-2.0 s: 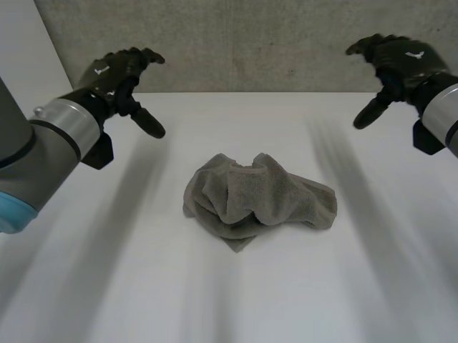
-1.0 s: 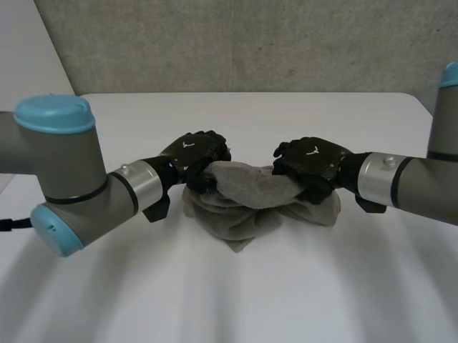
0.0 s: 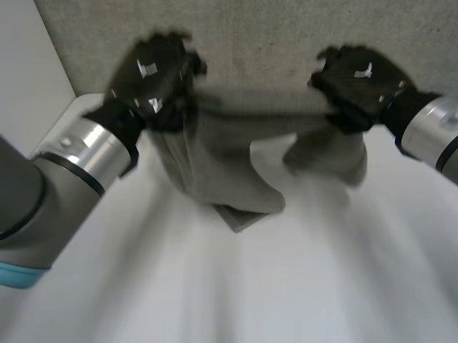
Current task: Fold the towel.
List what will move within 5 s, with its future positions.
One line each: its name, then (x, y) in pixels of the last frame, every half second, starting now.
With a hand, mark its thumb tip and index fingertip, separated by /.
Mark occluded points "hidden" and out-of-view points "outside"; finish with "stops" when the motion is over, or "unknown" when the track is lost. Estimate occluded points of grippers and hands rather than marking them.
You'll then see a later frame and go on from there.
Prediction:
gray towel: (247, 146) (261, 206) (261, 206) (261, 206) (261, 206) (262, 206) (267, 209) (272, 213) (271, 211) (271, 210) (270, 187)
left robot hand: (188, 116)/(202, 77) (187, 245)/(219, 187) (185, 207)/(210, 160) (187, 187)/(203, 165) (185, 185)/(198, 169) (175, 193)/(188, 180) (153, 205)/(164, 192) (153, 224)/(166, 211) (148, 227)/(161, 214) (144, 230)/(156, 217) (135, 201)/(147, 189)
right robot hand: (331, 118)/(312, 84) (331, 213)/(288, 157) (324, 223)/(288, 169) (321, 242)/(294, 195) (333, 221)/(308, 162) (328, 216)/(303, 166) (353, 224)/(327, 189) (360, 215)/(322, 172) (365, 207)/(333, 178) (370, 200)/(345, 183) (383, 214)/(362, 204)

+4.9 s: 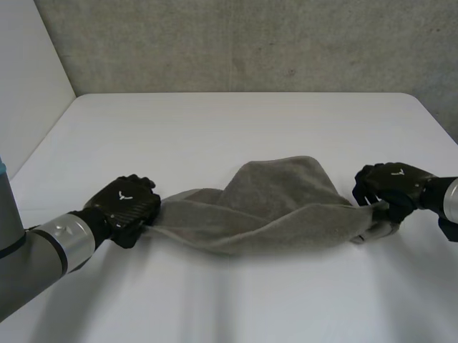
gray towel: (273, 211) (261, 93) (261, 131) (256, 181) (255, 188) stops
left robot hand: (140, 234)/(151, 222) (119, 67)/(130, 57) (120, 134)/(132, 120) (153, 217)/(167, 202) (152, 232)/(168, 197) (144, 236)/(160, 204) (135, 235)/(149, 209) (136, 226)/(147, 210) stops
right robot hand: (383, 214)/(362, 204) outside (390, 118)/(377, 104) (370, 182)/(356, 168) (368, 213)/(350, 178) (372, 216)/(351, 177) (383, 186)/(360, 143) (359, 196)/(336, 174) (375, 183)/(362, 172) (374, 194)/(348, 169) (367, 198)/(348, 181)

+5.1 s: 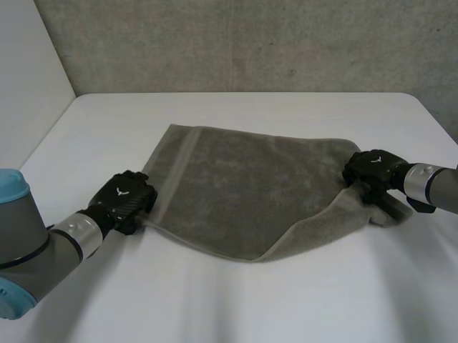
gray towel: (256, 189) (267, 197) (272, 200) (273, 199) (273, 195) (266, 195) (258, 195) (254, 197) (257, 187) (257, 186) (254, 191)
left robot hand: (137, 227)/(148, 211) (136, 227)/(148, 211) (135, 227)/(146, 211) (134, 224)/(145, 208) (130, 213)/(138, 200) (112, 193)/(120, 181) (94, 174)/(102, 161) (100, 170)/(108, 159) (122, 158)/(128, 147) (132, 166)/(143, 143) (129, 190)/(148, 135)
right robot hand: (366, 199)/(348, 184) (375, 200)/(363, 187) (375, 206)/(363, 192) (377, 207)/(364, 195) (395, 193)/(383, 184) (404, 178)/(393, 169) (414, 163)/(403, 155) (405, 163)/(394, 153) (386, 150)/(374, 136) (380, 162)/(364, 134) (388, 198)/(361, 141)

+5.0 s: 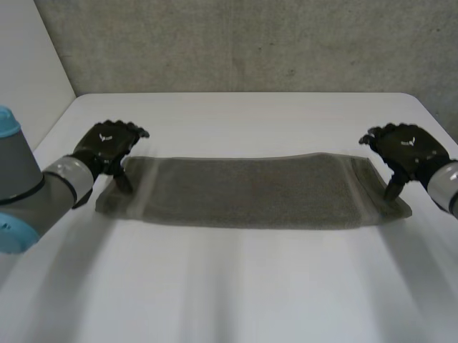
gray towel: (254, 191) (254, 191) (315, 200) (293, 201) (270, 203) (253, 204) (251, 204) (246, 205) (251, 210) (263, 212) (298, 219)
left robot hand: (129, 190)/(148, 135) (132, 228)/(152, 169) (127, 221)/(147, 160) (165, 237)/(186, 175) (203, 253)/(225, 191) (232, 261)/(251, 198) (211, 230)/(222, 171) (167, 207)/(173, 151) (174, 213)/(184, 154) (171, 208)/(180, 148) (165, 196)/(169, 134)
right robot hand: (388, 198)/(361, 141) (387, 214)/(376, 202) (451, 134)/(439, 120) (404, 174)/(388, 149) (358, 215)/(337, 178) (318, 244)/(297, 203) (308, 228)/(301, 209) (312, 230)/(305, 212) (325, 244)/(319, 226) (349, 235)/(340, 217) (386, 202)/(376, 186)

